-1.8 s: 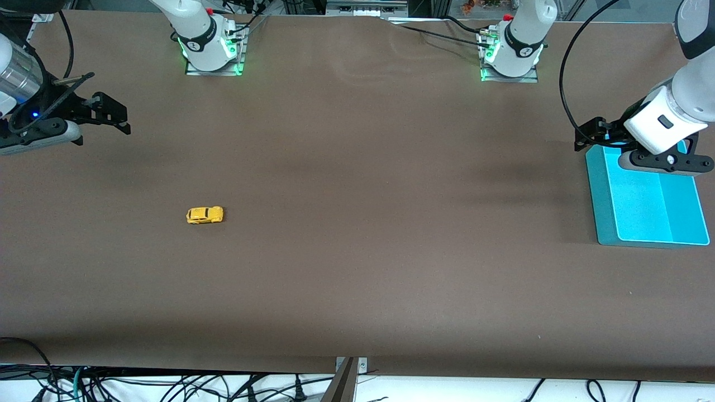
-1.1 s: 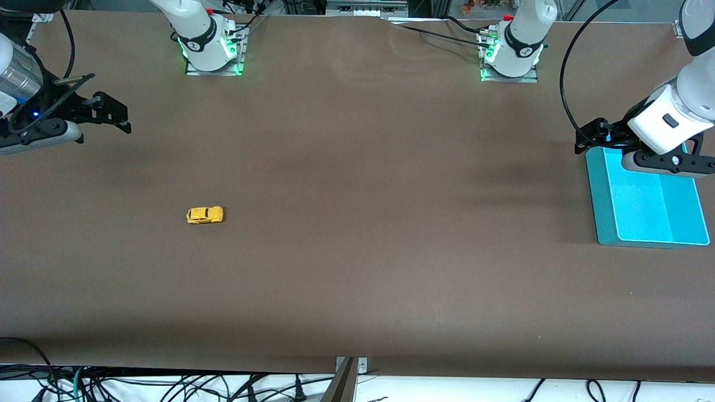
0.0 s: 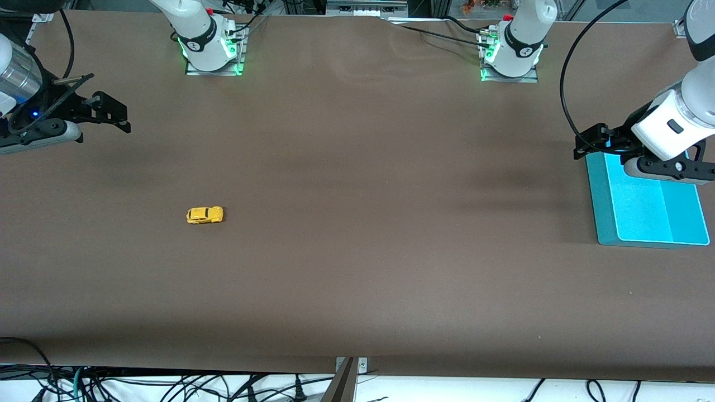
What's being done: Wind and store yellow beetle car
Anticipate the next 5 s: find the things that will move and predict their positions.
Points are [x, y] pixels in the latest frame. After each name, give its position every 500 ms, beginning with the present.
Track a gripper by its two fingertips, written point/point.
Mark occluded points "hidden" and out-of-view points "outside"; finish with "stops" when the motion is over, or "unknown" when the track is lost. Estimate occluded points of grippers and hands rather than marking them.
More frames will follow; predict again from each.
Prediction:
robot's left gripper: [577, 154]/[620, 159] [578, 154]/[620, 159] [577, 154]/[620, 159] [577, 154]/[620, 159] [577, 154]/[619, 160] [573, 152]/[615, 162] [573, 150]/[612, 170] [573, 148]/[602, 180] [572, 146]/[595, 181] stops
robot's right gripper: [84, 138]/[127, 129] [83, 139]/[126, 130] [83, 139]/[126, 131] [98, 155]/[139, 147] [138, 176]/[172, 166] [156, 188]/[182, 165] [177, 212]/[190, 183] [190, 224]/[199, 197] [201, 224]/[206, 207] [203, 217]/[206, 205] [205, 212]/[207, 200]

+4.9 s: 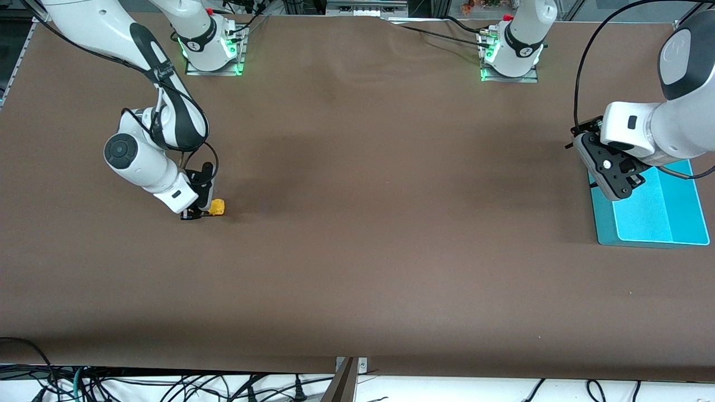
yellow beetle toy car: [207, 207] [203, 207] [193, 208] [165, 210] [154, 211] [159, 211] [188, 210] [289, 208] [420, 206] [504, 204] [548, 203]
robot's left gripper: [571, 147]/[593, 182] [566, 150]/[587, 185] [558, 152]/[575, 188] [557, 153]/[574, 188] [558, 152]/[574, 189] [560, 154]/[574, 190] [561, 155]/[575, 191] [560, 155]/[574, 191] [562, 155]/[576, 191] [560, 154]/[571, 189] [549, 157]/[561, 187]
robot's right gripper: [205, 213]/[207, 201] [207, 213]/[208, 201] [192, 214]/[194, 202] [160, 216]/[162, 204] [151, 216]/[154, 205] [154, 219]/[158, 203] [158, 227]/[161, 202] [132, 231]/[137, 200] [84, 221]/[100, 186] [58, 190]/[93, 159] [66, 150]/[110, 133]

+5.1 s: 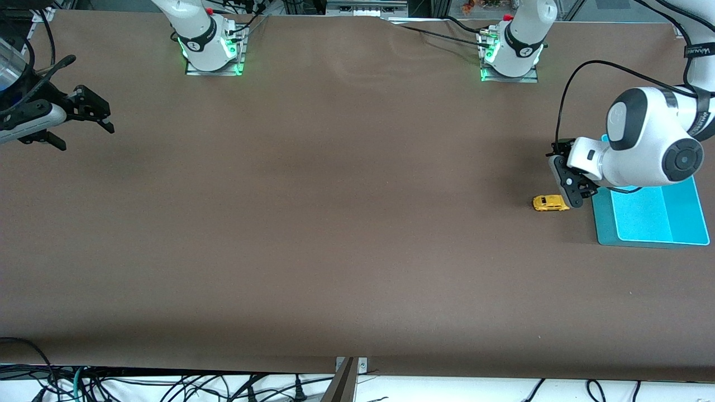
yellow beetle toy car: [551, 203] [552, 203] [552, 203] [552, 203] [552, 203] [551, 202] [559, 201] [592, 199] [626, 197] [646, 196] [630, 196]
robot's left gripper: [551, 155]/[563, 185] [559, 155]/[567, 184] [561, 167]/[569, 195] [550, 180]/[557, 206] [549, 182]/[557, 208] [547, 184]/[554, 211] [549, 195]/[552, 208] [577, 190]/[580, 205] [647, 181]/[649, 197] [649, 192]/[649, 207] [629, 189]/[630, 203]

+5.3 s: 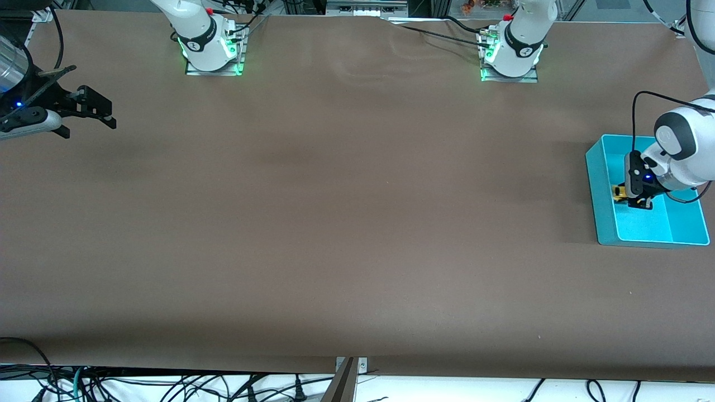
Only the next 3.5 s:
robot's left gripper: [622, 188]/[623, 201] [626, 187]/[627, 204] [643, 171]/[649, 202] [587, 158]/[608, 190] [561, 149]/[601, 166] [579, 146]/[624, 157] [588, 135]/[633, 139] [594, 135]/[639, 138]

